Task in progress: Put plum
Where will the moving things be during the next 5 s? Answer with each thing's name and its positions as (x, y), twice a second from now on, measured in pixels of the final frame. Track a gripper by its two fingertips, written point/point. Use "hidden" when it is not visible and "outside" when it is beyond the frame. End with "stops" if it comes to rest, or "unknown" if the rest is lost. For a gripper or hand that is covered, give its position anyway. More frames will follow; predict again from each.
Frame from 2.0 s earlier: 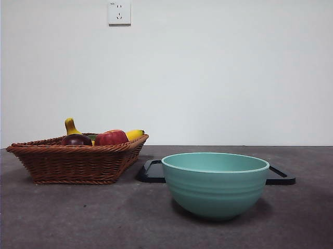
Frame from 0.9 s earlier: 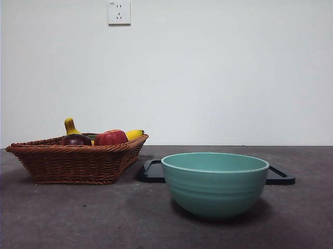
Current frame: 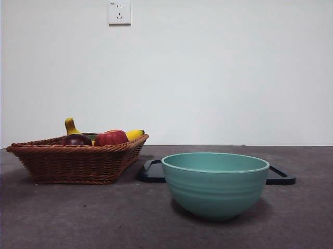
dark purple plum: (76, 148) (76, 148) (76, 148) (76, 148) (76, 148) (75, 148) (72, 148) (71, 107) (162, 59) (198, 136) (212, 171)
left gripper: outside outside (22, 36)/(47, 27) (46, 106)/(83, 99) (58, 143)/(96, 141) (58, 153)/(91, 155) (62, 153)/(88, 155) (56, 106)/(84, 105) (144, 66)/(175, 45) (181, 139)/(214, 139) (196, 160)/(232, 166)

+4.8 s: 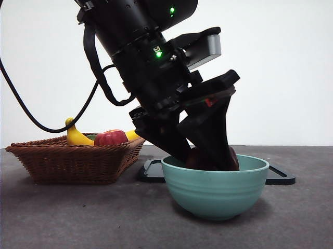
dark purple plum: (212, 168) (212, 177) (212, 178) (212, 178) (212, 178) (212, 178) (215, 176) (207, 124) (208, 135) (210, 149) (210, 151)
teal bowl: (215, 185) (215, 185) (215, 185) (215, 185) (215, 185) (215, 185) (219, 184) (209, 130) (209, 139) (210, 154) (210, 157)
left gripper: (196, 168)/(229, 177) (194, 145)/(233, 146) (103, 51)/(135, 39) (43, 43)/(69, 9) (28, 57)/(53, 14) stops
right gripper: outside outside outside outside (289, 87)/(326, 119) (261, 139)/(293, 156) (245, 177)/(258, 179) (233, 129)/(240, 130) (231, 137)/(236, 138) (230, 149)/(239, 152) (233, 114)/(250, 118)

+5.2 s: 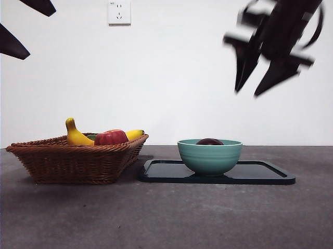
dark purple plum: (210, 151) (210, 151) (210, 151) (210, 151) (210, 151) (210, 151) (210, 151) (207, 151) (206, 150) (187, 66) hidden
left gripper: (28, 57)/(53, 14) (29, 56)/(54, 13) (29, 56)/(55, 12) (33, 52)/(59, 9) (97, 53)/(127, 17) (167, 82)/(198, 61) (192, 129)/(223, 119) (195, 147)/(224, 144) (196, 151)/(222, 150) (174, 68)/(203, 61) outside
right gripper: (236, 93)/(255, 96) outside (324, 26)/(332, 49) (321, 25)/(332, 48) (321, 24)/(332, 48) (323, 26)/(332, 49) (328, 30)/(332, 52) stops

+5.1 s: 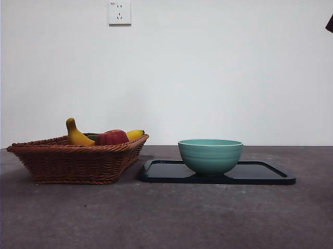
dark purple plum: hidden (62, 87) (75, 138) (77, 149) stops
teal bowl: (210, 157) (210, 157) (210, 157) (210, 157) (210, 157) (210, 157) (210, 157) (210, 157) (210, 157) (209, 154) (219, 102)
left gripper: outside (47, 85)/(81, 86) (64, 137)/(94, 138) (62, 152)/(92, 155) (60, 93)/(92, 84) (33, 51)/(61, 13) (19, 49)/(46, 5) stops
right gripper: (328, 30)/(332, 52) (327, 29)/(332, 52) (328, 30)/(332, 52) (328, 30)/(332, 52) (328, 30)/(332, 52) (328, 30)/(332, 52) (310, 34)/(332, 57) (261, 61)/(291, 75) (231, 119)/(258, 126) (229, 146)/(242, 149) (243, 95)/(248, 96)

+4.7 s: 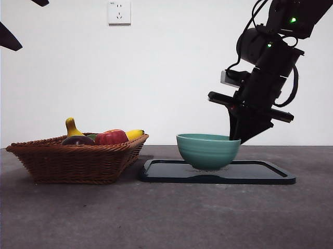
teal bowl: (209, 151) (226, 72) (232, 101) (216, 169) (212, 185) stops
left gripper: (20, 49)/(47, 5) (20, 49)/(47, 5) (20, 49)/(47, 5) (20, 49)/(47, 5) (20, 49)/(47, 5) (20, 49)/(47, 5) (20, 48)/(47, 5) (26, 38)/(40, 17) (30, 31)/(34, 26) (30, 31)/(34, 26) outside
right gripper: (231, 146)/(235, 147) (250, 64)/(256, 66) (258, 87)/(266, 89) (243, 155)/(250, 156) (230, 167)/(252, 168) (231, 68)/(254, 79) (284, 11)/(306, 37) (289, 17)/(301, 31) (292, 22)/(298, 27) stops

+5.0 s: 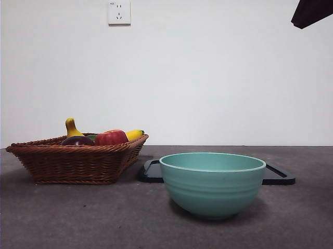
right gripper: (292, 22)/(298, 27) (292, 22)/(298, 27) (289, 20)/(294, 25) (287, 19)/(292, 24) (287, 19)/(292, 24) (287, 19)/(292, 24) (286, 7)/(291, 12) outside outside outside outside

